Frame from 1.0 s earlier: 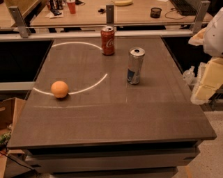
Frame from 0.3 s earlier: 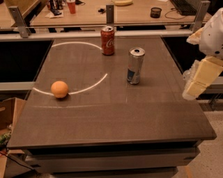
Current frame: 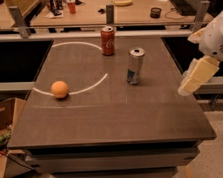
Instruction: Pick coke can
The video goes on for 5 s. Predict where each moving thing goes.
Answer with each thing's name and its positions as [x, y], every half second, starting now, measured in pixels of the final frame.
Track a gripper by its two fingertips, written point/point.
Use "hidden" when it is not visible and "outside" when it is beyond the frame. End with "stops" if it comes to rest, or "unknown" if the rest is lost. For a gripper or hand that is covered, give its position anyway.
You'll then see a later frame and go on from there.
robot gripper: [182, 93]/[189, 39] [177, 85]/[189, 37] [172, 76]/[187, 37] [169, 72]/[187, 38] [162, 66]/[185, 37] [159, 65]/[182, 35] [150, 59]/[171, 30] [143, 54]/[161, 25] [135, 52]/[151, 24] [128, 52]/[144, 26] [121, 51]/[137, 29]

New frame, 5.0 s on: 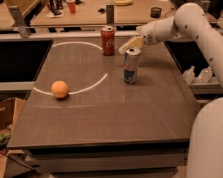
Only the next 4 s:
red Coca-Cola can: [108, 41] [108, 41] [108, 41] [108, 41] [107, 41] [105, 41] [101, 43] [100, 43] [99, 40]
robot gripper: [121, 51]/[137, 29] [114, 49]/[133, 29] [107, 48]/[127, 30] [100, 49]/[120, 30] [95, 50]/[114, 30] [93, 50]/[110, 31] [93, 46]/[104, 33] [94, 44]/[102, 32] [93, 42]/[101, 30]

